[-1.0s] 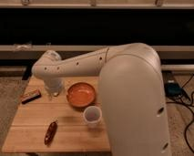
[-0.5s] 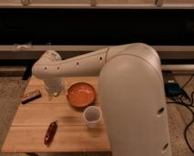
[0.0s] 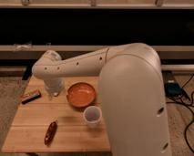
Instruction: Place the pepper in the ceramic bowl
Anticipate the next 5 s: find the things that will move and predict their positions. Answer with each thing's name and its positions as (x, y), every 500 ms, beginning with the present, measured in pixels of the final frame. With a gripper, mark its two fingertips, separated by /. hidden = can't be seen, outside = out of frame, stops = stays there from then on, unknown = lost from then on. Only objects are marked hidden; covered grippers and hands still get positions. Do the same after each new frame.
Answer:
robot's right gripper: (50, 101)/(67, 94) (50, 101)/(67, 94) (50, 101)/(67, 94) (50, 101)/(67, 94) (50, 101)/(67, 95) (44, 113)/(62, 107) (38, 123)/(56, 116) (39, 128)/(56, 121) (39, 131)/(57, 125) (41, 133)/(58, 127) (50, 129)/(54, 127)

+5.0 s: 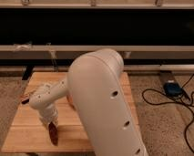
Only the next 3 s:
dark red pepper: (53, 133) (57, 124) (65, 110) (74, 96) (79, 91) (79, 94) (80, 97)
robot's right gripper: (50, 129)/(54, 127) (53, 121)/(55, 121) (62, 106)/(63, 106) (73, 91)/(74, 91) (72, 88)/(85, 85) (70, 90)/(88, 87) (70, 90)/(88, 87)

